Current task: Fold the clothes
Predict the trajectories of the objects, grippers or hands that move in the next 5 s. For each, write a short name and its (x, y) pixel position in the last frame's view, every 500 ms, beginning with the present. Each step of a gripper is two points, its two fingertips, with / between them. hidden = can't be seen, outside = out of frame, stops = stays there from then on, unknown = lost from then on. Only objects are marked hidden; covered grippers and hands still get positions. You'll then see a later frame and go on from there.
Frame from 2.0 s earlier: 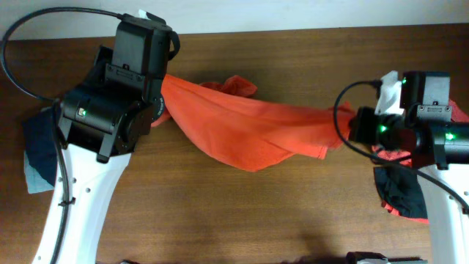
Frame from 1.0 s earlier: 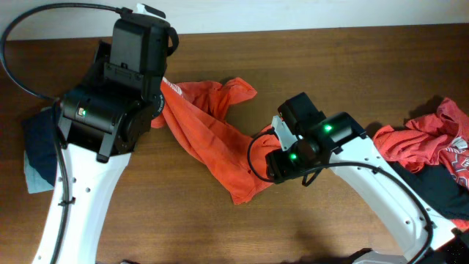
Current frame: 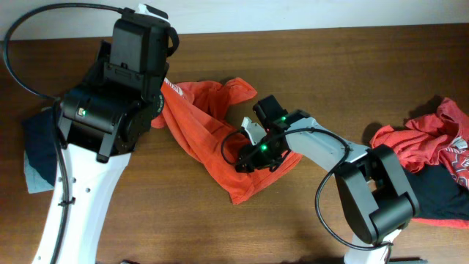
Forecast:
orange-red T-shirt: (220, 138) (220, 138) (230, 130) (254, 113) (262, 105) (261, 119) (262, 128) (263, 136) stops
robot's left gripper: (128, 53)/(128, 53) (128, 53)/(128, 53) (129, 54)/(129, 54) (128, 51)/(128, 51) (114, 17)/(114, 17) (55, 10)/(55, 10) outside (145, 16)/(167, 27) (136, 37)/(168, 54) (179, 99)/(190, 106) (184, 123)/(202, 134)
robot's right gripper: (237, 170)/(250, 166) (246, 170)/(246, 170) (293, 136)/(293, 136) (379, 108)/(380, 108) (444, 55)/(444, 55) outside (452, 43)/(452, 43) (375, 44)/(391, 49) (377, 66)/(399, 73) (326, 107)/(347, 111) (295, 137)/(313, 137)

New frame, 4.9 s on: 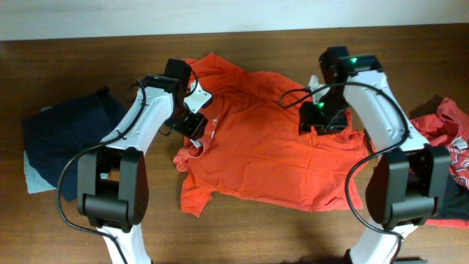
orange-red T-shirt: (264, 139) (264, 139) (262, 138) (252, 135) (250, 134) (251, 133) (253, 132) (254, 131) (250, 132) (245, 133) (255, 130)
robot's left gripper: (185, 123)/(202, 133) (181, 123)/(201, 134) (169, 118)/(185, 123) (151, 104)/(153, 104) (131, 110)/(154, 113) (151, 122)/(165, 124) (137, 102)/(156, 106) (170, 133)/(183, 135) (156, 145)/(163, 145) (124, 142)/(136, 143) (144, 101)/(156, 102)
robot's right gripper: (299, 134)/(316, 134) (292, 135)/(311, 135) (292, 135)/(311, 135) (292, 135)/(312, 135) (298, 149)/(318, 150) (318, 158)/(323, 158) (350, 143)/(354, 145) (346, 128)/(355, 131) (340, 125)/(351, 129) (321, 142)/(332, 145) (333, 118)/(341, 121)

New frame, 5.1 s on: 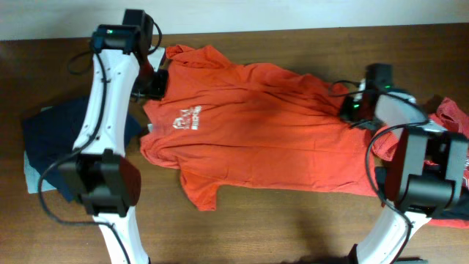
robot's left gripper: (147, 95)/(160, 97) (146, 96)/(160, 100) (153, 151)/(176, 156) (168, 172)/(184, 172) (157, 164)/(173, 159) (161, 165)/(168, 162) (148, 165)/(149, 165) (126, 151)/(139, 146) (148, 169)/(162, 162) (150, 165)/(150, 165) (117, 152)/(133, 147)
robot's right gripper: (342, 117)/(349, 120) (361, 88)/(374, 93) (349, 90)/(365, 96) (296, 105)/(313, 104) (291, 108)/(310, 106) (291, 120)/(310, 118) (299, 157)/(308, 158) (303, 158)/(312, 159) stops

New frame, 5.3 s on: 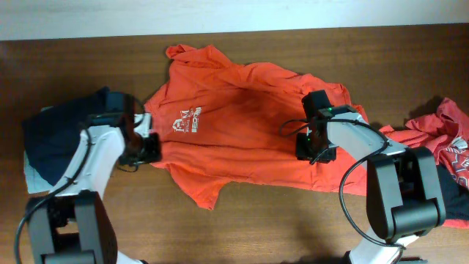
robot's left gripper: (146, 157)/(158, 154) (173, 170)/(183, 170) (178, 173)/(178, 173) (172, 174)/(181, 175) (170, 182)/(183, 182) (177, 177)/(177, 177) (168, 191)/(168, 191) (143, 195)/(178, 194) (175, 196)/(175, 196) (186, 203)/(201, 206) (200, 198)/(200, 198)
robot's right gripper: (302, 157)/(314, 159) (302, 157)/(314, 159) (304, 158)/(315, 159) (279, 140)/(294, 138) (265, 163)/(279, 158) (265, 166)/(279, 161) stops

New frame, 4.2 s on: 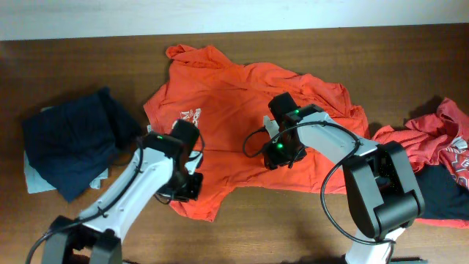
robot's left gripper: (187, 197)/(189, 197) (186, 196)/(208, 199) (202, 204)/(202, 204) (197, 205)/(213, 205) (196, 216)/(209, 215) (205, 205)/(215, 205) (199, 190)/(212, 191) (184, 172)/(189, 172) (185, 181)/(188, 181) (177, 181)/(180, 180) (174, 183)/(177, 183)
robot's right gripper: (266, 166)/(281, 162) (266, 166)/(281, 162) (266, 166)/(281, 162) (266, 167)/(281, 162) (266, 167)/(281, 162) (267, 167)/(281, 162) (265, 155)/(281, 149) (251, 164)/(259, 160) (227, 185)/(230, 184) (229, 194)/(233, 193) (255, 193)/(255, 193)

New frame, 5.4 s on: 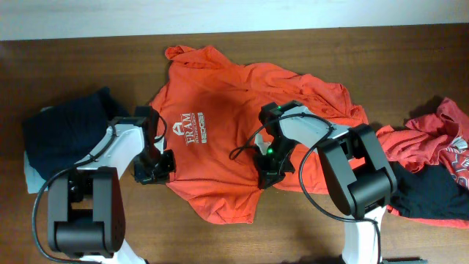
orange-red T-shirt: (255, 135) (255, 135) (255, 135) (255, 135) (256, 134) (254, 131) (254, 130) (254, 130) (251, 117) stops
robot's left gripper: (164, 180)/(167, 179) (160, 162)/(164, 161) (176, 148)/(176, 148) (175, 152)/(175, 152) (174, 150)/(174, 150) (161, 146)/(161, 146) (150, 109)/(150, 109) (176, 117)/(176, 117) (175, 90)/(175, 90) (156, 67)/(171, 71) (145, 71)/(151, 73)
robot's right gripper: (260, 188)/(262, 188) (253, 167)/(260, 165) (267, 157)/(271, 156) (316, 139)/(320, 140) (322, 127)/(326, 128) (340, 107)/(346, 110) (339, 98)/(342, 100) (310, 110)/(312, 111) (295, 94)/(297, 94) (295, 87)/(301, 88) (309, 74)/(317, 74)

